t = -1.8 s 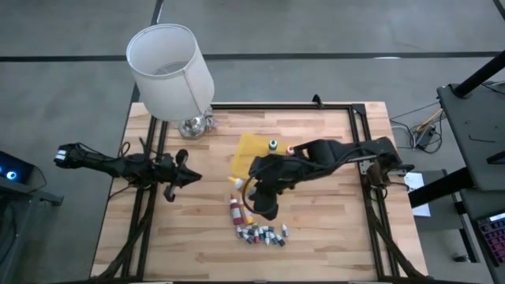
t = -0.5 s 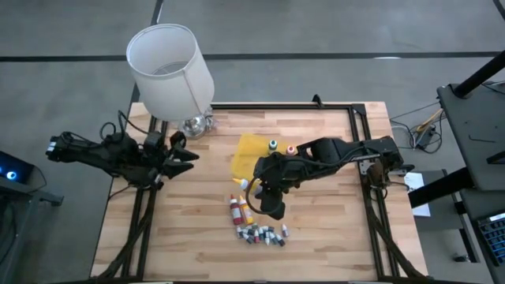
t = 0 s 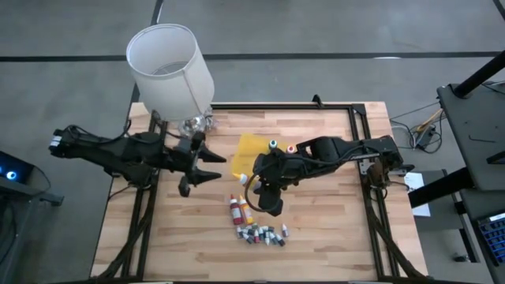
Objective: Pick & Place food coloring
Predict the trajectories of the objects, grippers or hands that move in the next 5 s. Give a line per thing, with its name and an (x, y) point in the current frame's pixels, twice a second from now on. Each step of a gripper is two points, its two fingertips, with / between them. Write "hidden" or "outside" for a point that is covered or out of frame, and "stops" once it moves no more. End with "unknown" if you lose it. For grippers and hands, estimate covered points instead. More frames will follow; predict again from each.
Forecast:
robot's left gripper: (227, 163)/(224, 175) (236, 166)/(234, 179) (244, 170)/(243, 183) (248, 175)/(247, 188) (247, 174)/(245, 187) (250, 174)/(248, 186) (248, 174)/(247, 185) (247, 176)/(246, 186) (247, 178)/(246, 184) stops
robot's right gripper: (256, 191)/(257, 185) (256, 191)/(257, 185) (256, 192)/(257, 185) (256, 192)/(258, 185) (256, 192)/(258, 185) (256, 192)/(258, 185) (256, 192)/(258, 185) (256, 192)/(258, 186) (256, 192)/(258, 186) (256, 193)/(258, 184) (261, 187)/(263, 174)

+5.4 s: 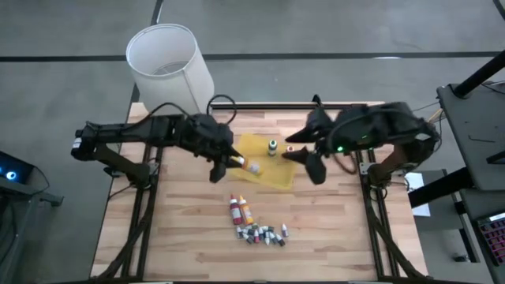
yellow food coloring bottle: (247, 164) (252, 150) (258, 141) (256, 139) hidden hidden hidden hidden hidden hidden hidden
robot's left gripper: (243, 159)/(243, 164) (245, 143)/(246, 147) (256, 136)/(257, 141) (254, 139)/(254, 143) (247, 134)/(248, 139) (246, 133)/(247, 137) (246, 135)/(247, 139) (245, 135)/(247, 140) (245, 131)/(247, 139) (249, 133)/(252, 142) (248, 163)/(249, 173)
robot's right gripper: (283, 154)/(286, 141) (295, 144)/(299, 131) (297, 146)/(301, 133) stops

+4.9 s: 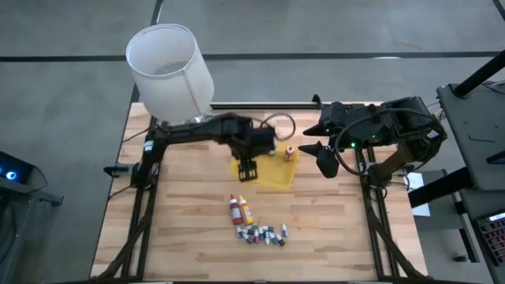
robot's left gripper: (249, 156)/(250, 166) (241, 180)/(241, 191) (227, 205)/(222, 215) (221, 200)/(215, 209) (221, 197)/(222, 207) (215, 198)/(222, 204) (227, 198)/(226, 207) (232, 197)/(226, 205) (235, 194)/(229, 200) (234, 195)/(229, 201) (233, 198)/(227, 205)
robot's right gripper: (299, 148)/(303, 135) (299, 148)/(304, 135) (300, 149)/(304, 136) (300, 149)/(304, 136) (300, 149)/(305, 136) (300, 149)/(305, 136) (300, 149)/(305, 136) (300, 149)/(305, 136) (300, 149)/(305, 136) (299, 156)/(303, 142) (291, 164)/(295, 151)

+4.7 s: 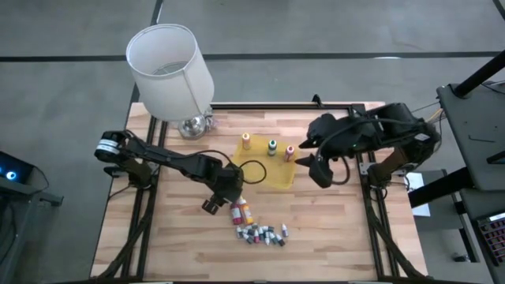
red food coloring bottle: (235, 211) (235, 211) (235, 211) (235, 211) (236, 210) (238, 209) hidden hidden hidden (246, 136) (252, 137)
robot's left gripper: (234, 195)/(229, 203) (235, 201)/(229, 207) (236, 203)/(229, 209) (237, 201)/(229, 205) (234, 201)/(230, 204) (234, 198)/(230, 201) (238, 172)/(235, 176) (238, 138)/(234, 141) (239, 127)/(235, 129) (244, 126)/(240, 128) (250, 129)/(246, 131)
robot's right gripper: (296, 161)/(299, 148) (291, 164)/(295, 151) (291, 164)/(295, 151) (291, 164)/(295, 151) (291, 164)/(295, 151) (291, 164)/(295, 151) (307, 157)/(310, 144) (329, 138)/(332, 125) stops

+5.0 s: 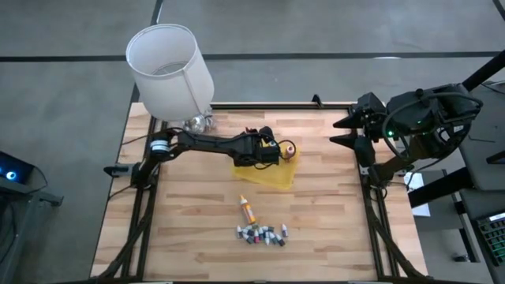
robot's left gripper: (250, 129)/(246, 131) (255, 129)/(251, 131) (259, 130)/(254, 131) (258, 131)/(253, 132) (260, 129)/(255, 130) (259, 127)/(255, 128) (258, 130)/(253, 130) (260, 130)/(254, 131) (261, 131)/(255, 132) (266, 130)/(260, 131) (265, 131)/(259, 132)

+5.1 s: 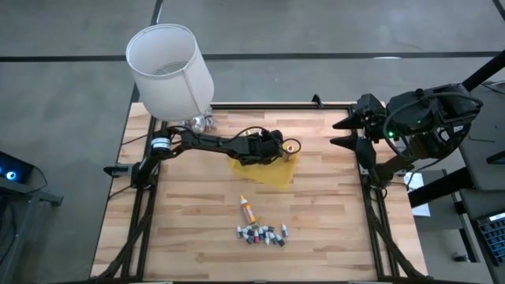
robot's left gripper: (265, 131)/(259, 132) (265, 127)/(256, 130) (268, 132)/(259, 134) (269, 130)/(261, 134) (256, 108)/(256, 118) (239, 118)/(244, 133) (240, 136)/(242, 151) (234, 146)/(235, 160) (228, 153)/(229, 166) (232, 180)/(230, 192) (236, 191)/(232, 202)
robot's right gripper: (330, 141)/(332, 129) (330, 141)/(332, 129) (330, 141)/(332, 129) (330, 141)/(332, 129) (330, 142)/(332, 129) (325, 147)/(327, 134) (308, 160)/(310, 145) (294, 174)/(295, 161) (287, 182)/(289, 170) (283, 189)/(284, 176) (283, 191)/(284, 178)

